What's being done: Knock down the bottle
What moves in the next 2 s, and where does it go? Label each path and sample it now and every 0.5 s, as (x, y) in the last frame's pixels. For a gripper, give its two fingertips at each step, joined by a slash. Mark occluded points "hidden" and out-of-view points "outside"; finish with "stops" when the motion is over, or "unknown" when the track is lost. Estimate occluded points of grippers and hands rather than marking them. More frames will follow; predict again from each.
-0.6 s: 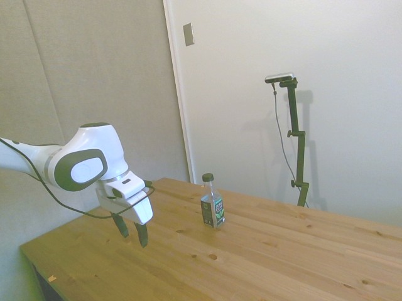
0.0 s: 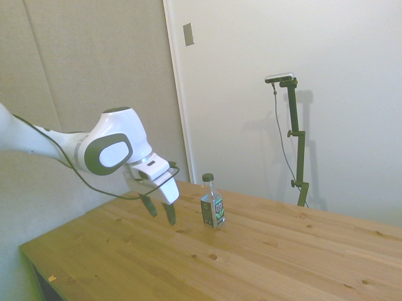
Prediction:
gripper: (176, 218)/(160, 211) (198, 201)/(184, 196) (203, 195)/(195, 192) (205, 186)/(204, 186) (218, 179)/(218, 179)

